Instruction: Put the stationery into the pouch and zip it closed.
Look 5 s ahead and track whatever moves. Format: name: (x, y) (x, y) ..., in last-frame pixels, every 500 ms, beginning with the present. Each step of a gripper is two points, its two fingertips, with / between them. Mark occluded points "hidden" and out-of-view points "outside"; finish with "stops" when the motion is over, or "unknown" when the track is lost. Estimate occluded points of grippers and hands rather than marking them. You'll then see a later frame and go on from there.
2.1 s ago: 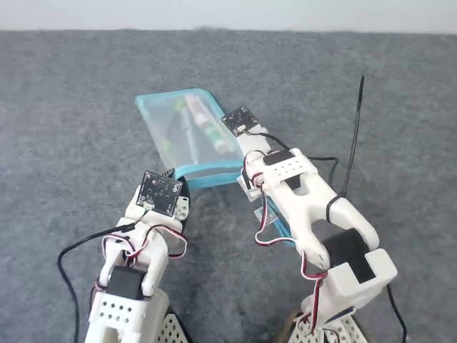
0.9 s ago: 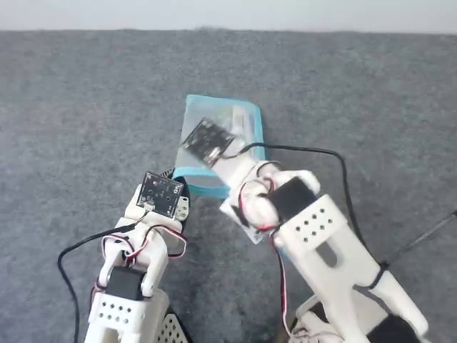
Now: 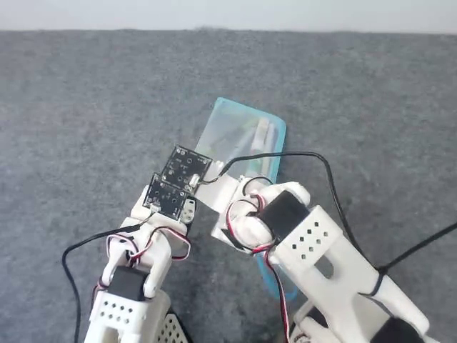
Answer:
translucent blue zip pouch: (233, 155) (233, 155) (232, 155) (232, 155) (232, 155) (232, 154) (233, 151) (241, 128) (237, 121) (229, 129) (222, 141)
left gripper: (181, 170)/(185, 174) (181, 170)/(185, 174) (181, 170)/(185, 174) (181, 170)/(185, 174) (181, 170)/(185, 174) (181, 170)/(185, 174) (177, 168)/(194, 176) (175, 167)/(198, 175) (188, 175)/(222, 191) (197, 179)/(233, 199) (199, 181)/(217, 194)
right gripper: (208, 199)/(214, 192) (227, 209)/(239, 196) (228, 206)/(247, 187) (228, 203)/(256, 177) (230, 199)/(257, 177) (237, 191)/(251, 179) (244, 183)/(251, 176) (255, 161)/(261, 156) (244, 152)/(250, 147) (235, 159)/(241, 154) (229, 172)/(235, 166)

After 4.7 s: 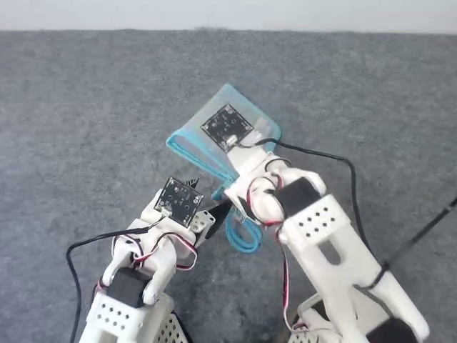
translucent blue zip pouch: (225, 136) (220, 144) (221, 144) (224, 141) (234, 139) (251, 140) (229, 146) (229, 147) (229, 147) (230, 141) (222, 131)
left gripper: (199, 179)/(233, 199) (199, 183)/(206, 191) (199, 183)/(204, 189) (196, 178)/(201, 184) (189, 176)/(194, 181) (192, 177)/(197, 182) (179, 171)/(184, 175) stops
right gripper: (233, 166)/(239, 160) (226, 176)/(233, 170) (229, 177)/(236, 171) (236, 170)/(243, 164) (253, 169)/(260, 164) (281, 164)/(288, 160) (346, 166)/(355, 163) (298, 179)/(316, 168) (250, 192)/(277, 174) (219, 192)/(242, 176) (232, 170)/(239, 164)

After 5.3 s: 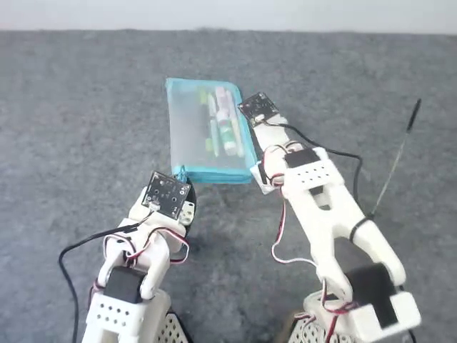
translucent blue zip pouch: (209, 132) (209, 133) (204, 128) (198, 123) (199, 126) (198, 125) (193, 120) (199, 114) (221, 129) (233, 131) (238, 131)
left gripper: (179, 171)/(184, 175) (179, 171)/(184, 175) (175, 170)/(180, 174) (172, 170)/(178, 173) (176, 171)/(181, 174) (176, 171)/(181, 174) (176, 171)/(181, 174) (180, 172)/(184, 176) (184, 173)/(189, 177) (186, 175)/(191, 179) (188, 176)/(193, 180)
right gripper: (256, 156)/(263, 152) (252, 170)/(260, 165) (228, 183)/(245, 167) (210, 183)/(234, 158) (216, 185)/(239, 155) (211, 183)/(236, 151) (196, 163)/(221, 133) (216, 148)/(222, 141) (241, 160)/(247, 154) (258, 166)/(264, 161) (273, 163)/(279, 158)

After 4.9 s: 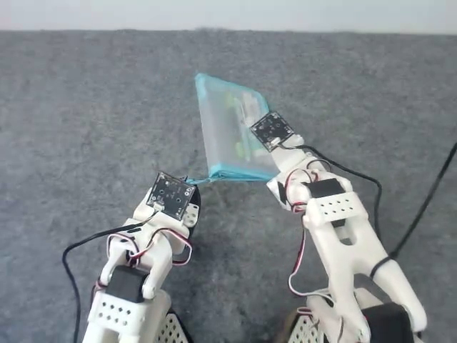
translucent blue zip pouch: (237, 131) (243, 131) (221, 139) (220, 142) (219, 144) stops
left gripper: (188, 176)/(193, 180) (191, 177)/(196, 182) (179, 172)/(184, 176) (159, 167)/(186, 173) (139, 161)/(189, 170) (122, 159)/(184, 168) (114, 167)/(152, 173) (107, 175)/(119, 177) (112, 187)/(120, 189) (121, 200)/(129, 202) (130, 214)/(139, 216)
right gripper: (271, 164)/(277, 159) (281, 161)/(288, 156) (320, 163)/(328, 160) (319, 163)/(327, 160) (318, 163)/(326, 160) (318, 168)/(326, 165) (320, 194)/(328, 191) (322, 220)/(331, 217) (322, 225)/(331, 222) stops

